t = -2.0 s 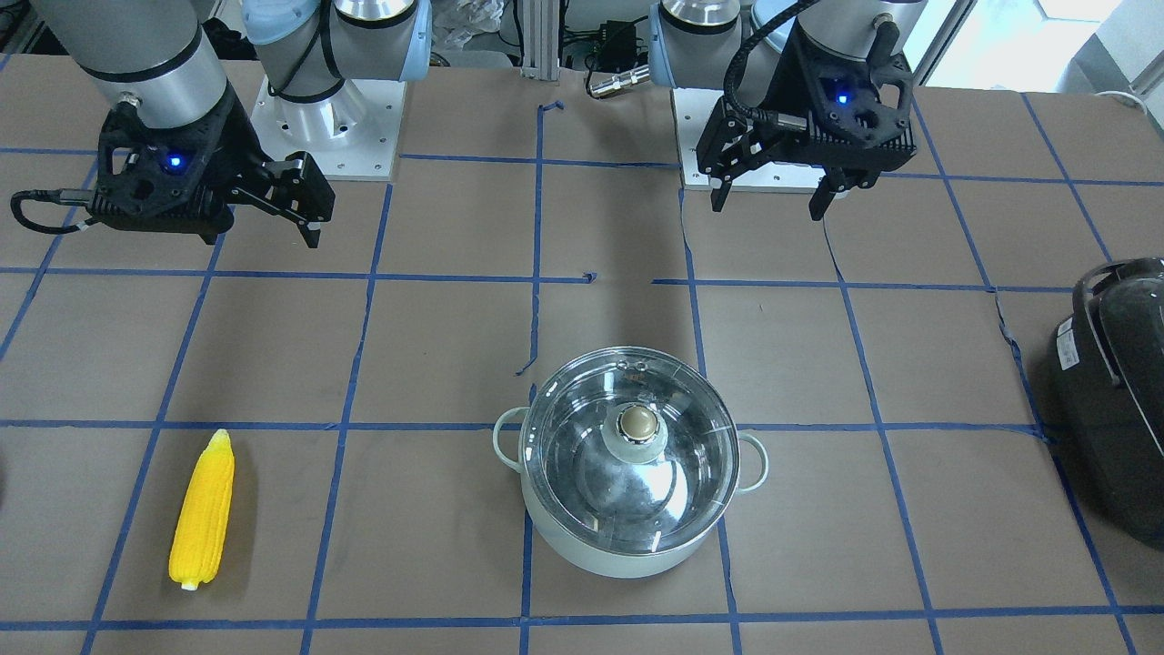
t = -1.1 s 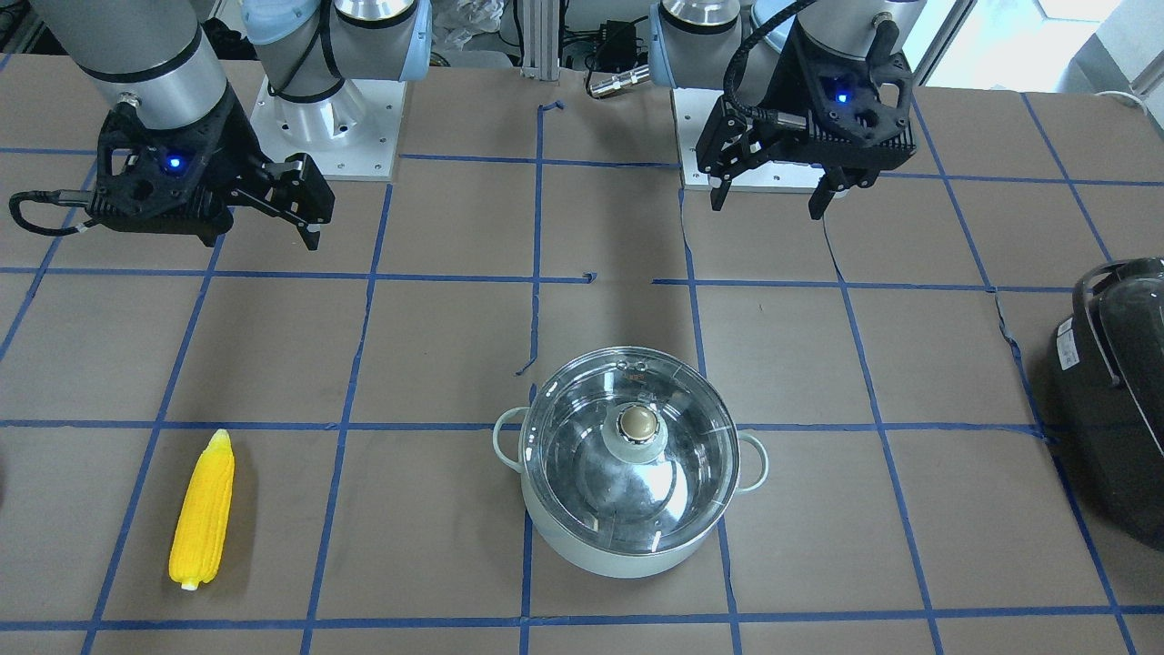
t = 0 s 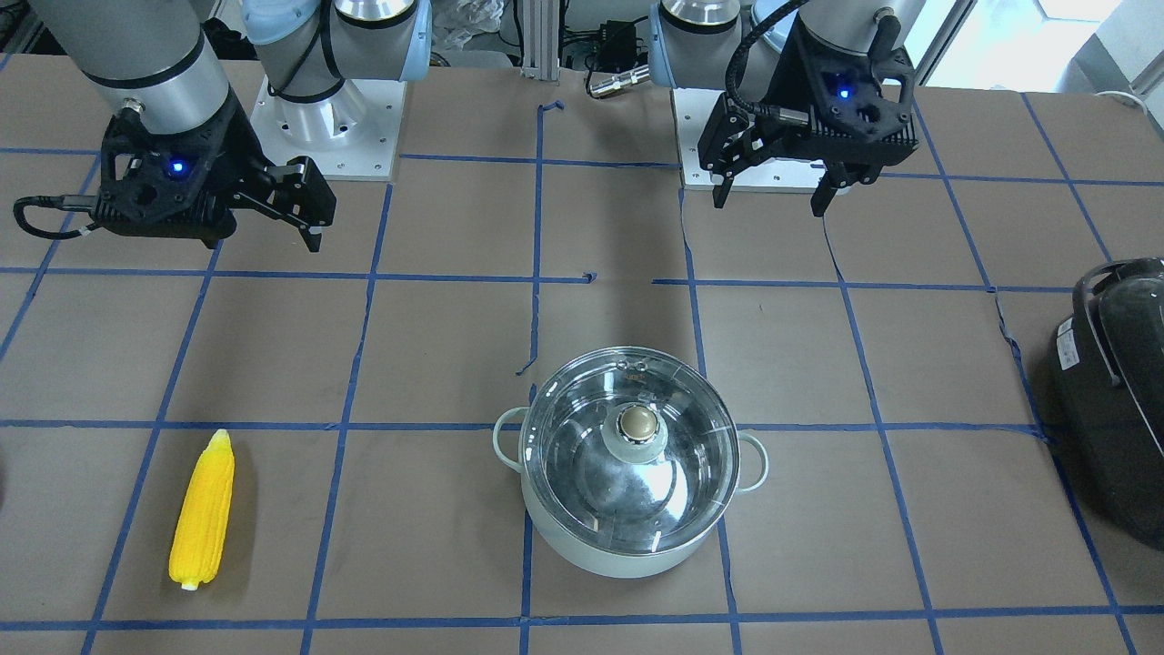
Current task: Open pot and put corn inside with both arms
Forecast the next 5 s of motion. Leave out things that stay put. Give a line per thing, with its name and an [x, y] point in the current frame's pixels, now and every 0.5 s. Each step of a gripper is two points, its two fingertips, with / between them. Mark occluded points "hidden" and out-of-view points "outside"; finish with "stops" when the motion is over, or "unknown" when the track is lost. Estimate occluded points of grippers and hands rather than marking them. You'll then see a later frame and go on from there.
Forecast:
yellow corn cob: [202, 509] [202, 509] [202, 509] [202, 509] [202, 509] [202, 509] [202, 509] [202, 509] [202, 509] [202, 509] [189, 466]
robot's left gripper: [810, 213]/[720, 206] [811, 211]/[721, 205] [811, 211]/[721, 204] [811, 210]/[721, 204] [813, 211]/[723, 204] [816, 211]/[726, 204] [816, 211]/[726, 205] [812, 211]/[723, 205] [804, 244]/[717, 242] [748, 376]/[663, 375] [688, 440]/[606, 437]
robot's right gripper: [315, 246]/[222, 243] [311, 247]/[217, 243] [308, 248]/[215, 243] [309, 252]/[216, 248] [291, 286]/[195, 281] [266, 362]/[174, 357] [229, 437]/[142, 437] [232, 488]/[152, 490] [242, 500]/[167, 501] [242, 504]/[181, 505] [212, 499]/[183, 500]

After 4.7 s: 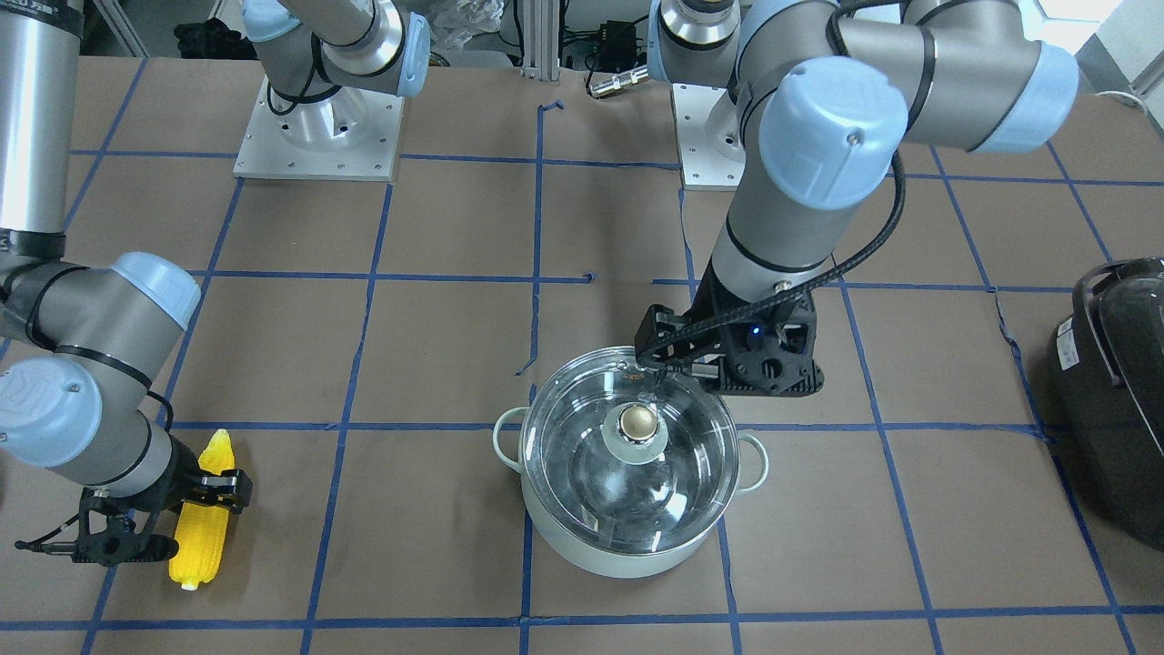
yellow corn cob: [202, 509] [183, 445] [163, 381] [189, 364] [248, 368] [346, 382] [435, 404] [520, 430] [605, 455] [621, 463] [620, 466]
glass pot lid: [629, 448] [631, 447] [632, 446] [636, 447] [683, 451] [819, 460] [874, 459] [881, 452] stops
robot's left gripper: [727, 404]/[642, 402] [681, 446]/[600, 442] [664, 447]/[614, 444] [660, 444]/[619, 441] [696, 446]/[651, 444] [861, 458]/[817, 458] [937, 481]/[897, 480] [934, 451]/[900, 453] [920, 444]/[888, 446] [925, 443]/[881, 445] [944, 427]/[873, 428]
robot's right gripper: [234, 506]/[188, 507] [203, 478]/[175, 478] [186, 380]/[155, 380] [230, 342]/[198, 342] [249, 368]/[217, 368] [342, 370]/[310, 369] [513, 401]/[483, 400] [608, 429]/[580, 429] [634, 445]/[601, 446] [656, 439]/[580, 442] [616, 425]/[530, 430]

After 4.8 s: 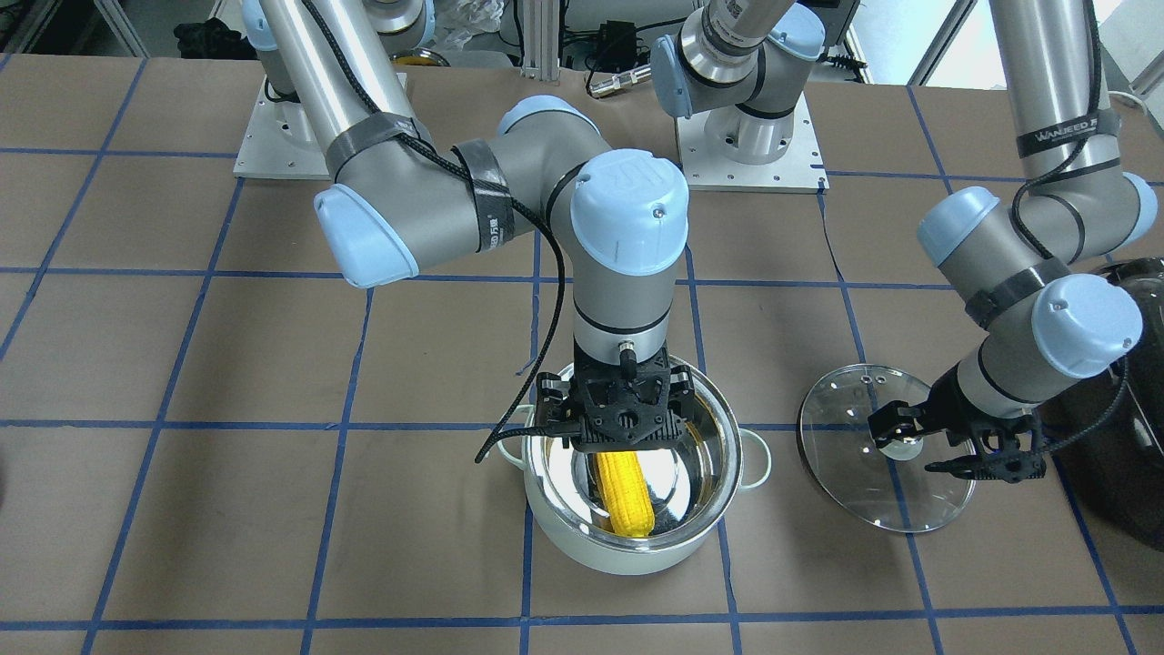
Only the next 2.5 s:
robot's left gripper: [945, 439]/[878, 441] [922, 385]/[843, 381] [842, 279]/[754, 273] [805, 218]/[714, 214] stops
robot's right gripper: [647, 434]/[565, 438] [524, 405]/[429, 408] [350, 351]/[248, 354] [312, 263]/[213, 262] [310, 242]/[210, 240] [311, 241]/[211, 239]

